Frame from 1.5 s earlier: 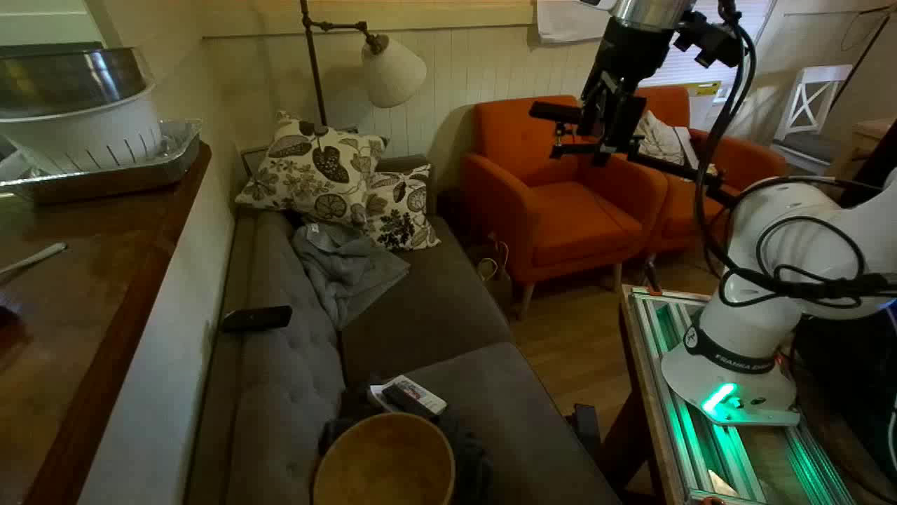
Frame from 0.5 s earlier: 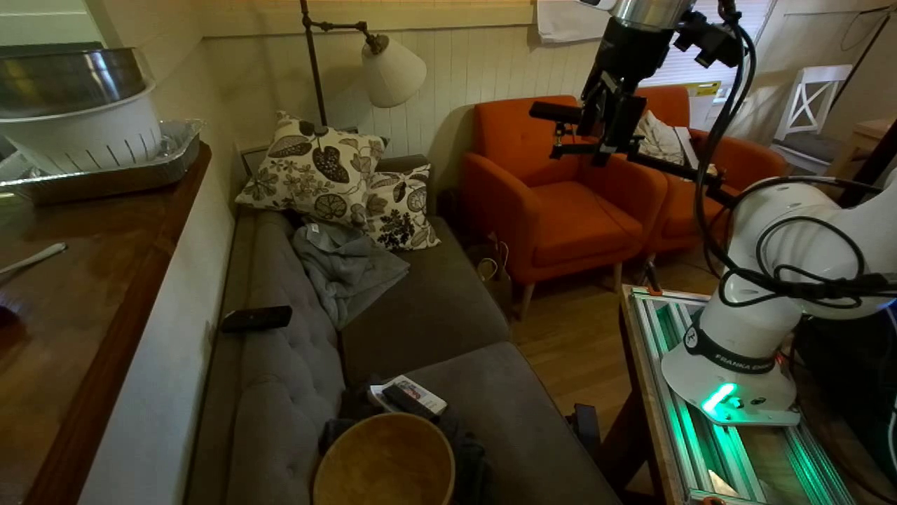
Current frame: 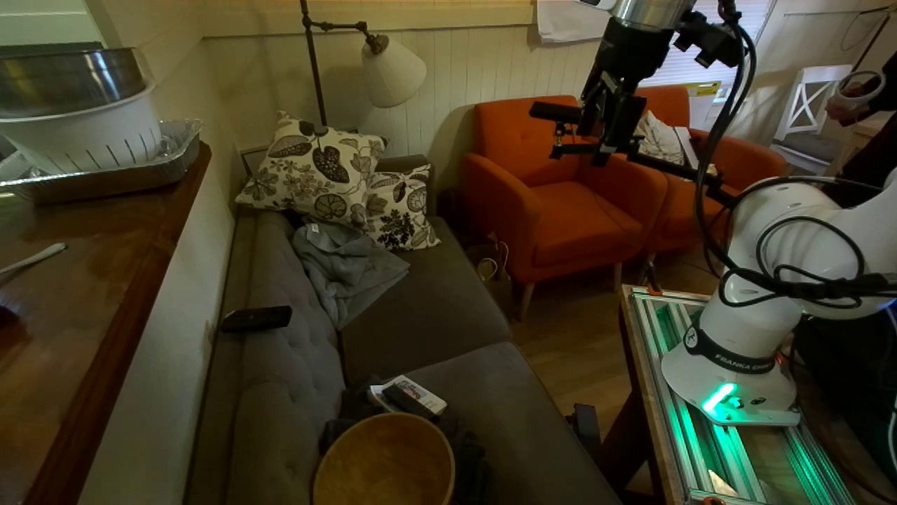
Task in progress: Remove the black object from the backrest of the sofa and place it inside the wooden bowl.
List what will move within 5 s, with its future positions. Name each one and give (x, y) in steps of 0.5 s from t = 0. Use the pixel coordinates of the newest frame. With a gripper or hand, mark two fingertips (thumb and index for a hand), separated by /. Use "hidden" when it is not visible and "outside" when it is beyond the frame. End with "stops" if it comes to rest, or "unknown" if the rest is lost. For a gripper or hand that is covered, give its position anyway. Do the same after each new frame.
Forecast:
human hand: (846, 93)/(831, 105) (802, 119)/(788, 131) (757, 145)/(745, 158) outside outside outside outside outside outside outside outside
gripper: (581, 134)/(593, 163) (581, 134)/(593, 163) (508, 125)/(515, 152) (457, 154)/(461, 167) (446, 157)/(446, 170) (424, 154)/(420, 167) (369, 177)/(363, 196) (334, 206)/(329, 225) (317, 222)/(308, 241) (307, 234)/(295, 256) (299, 261)/(288, 287)

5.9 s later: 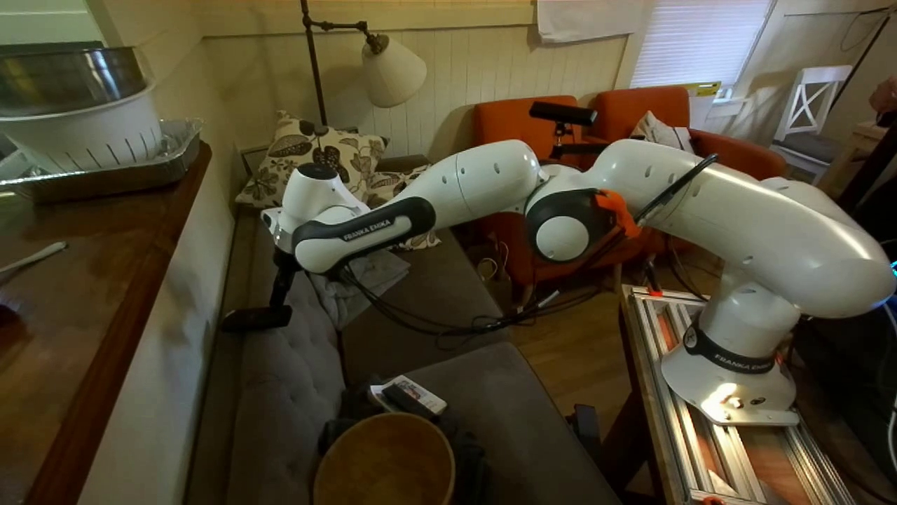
gripper: (285, 282)/(276, 308) (283, 283)/(273, 311) (277, 291)/(268, 320) (279, 298)/(271, 327) (285, 303)/(278, 332) (286, 300)/(277, 329) (285, 307)/(278, 326) (283, 308)/(277, 327) (278, 296)/(274, 315) (284, 292)/(279, 310) (292, 312)/(279, 328)

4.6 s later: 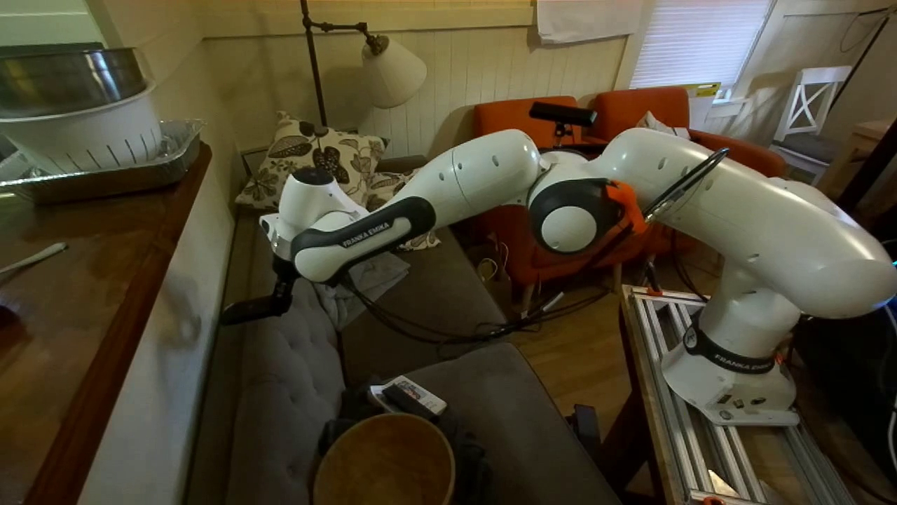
black remote control: (255, 310) (261, 315) (266, 320) (315, 286) (359, 349) (347, 368) (345, 378) (355, 408) (371, 459) (364, 472) (374, 487)
gripper: (284, 294)/(278, 312) (294, 317)/(280, 332) (298, 317)/(283, 332) (338, 292)/(321, 303) (383, 351)/(367, 367) (381, 363)/(369, 382) (374, 368)/(364, 389) (378, 394)/(371, 419) (402, 450)/(397, 480) (396, 454)/(390, 483) (397, 474)/(393, 503)

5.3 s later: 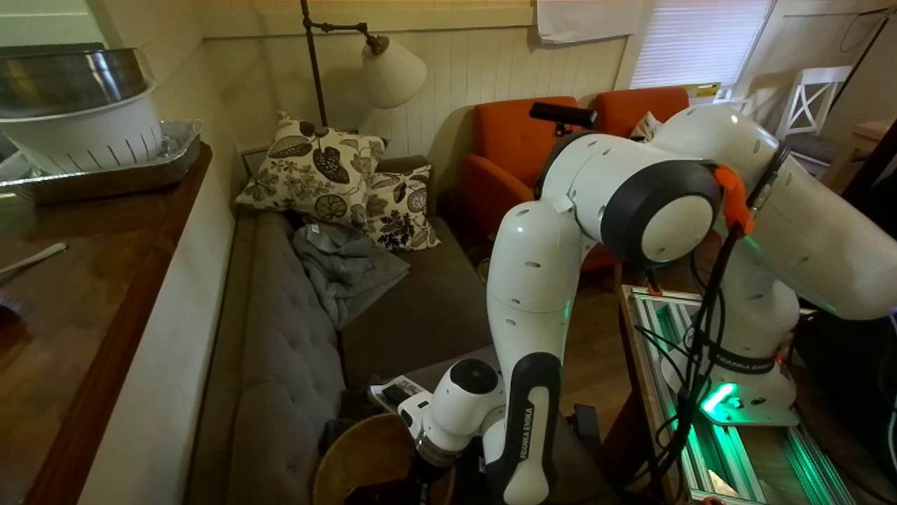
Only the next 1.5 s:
gripper: (410, 480)/outside (420, 481)/outside (412, 458)/(408, 501) (420, 411)/(413, 451)

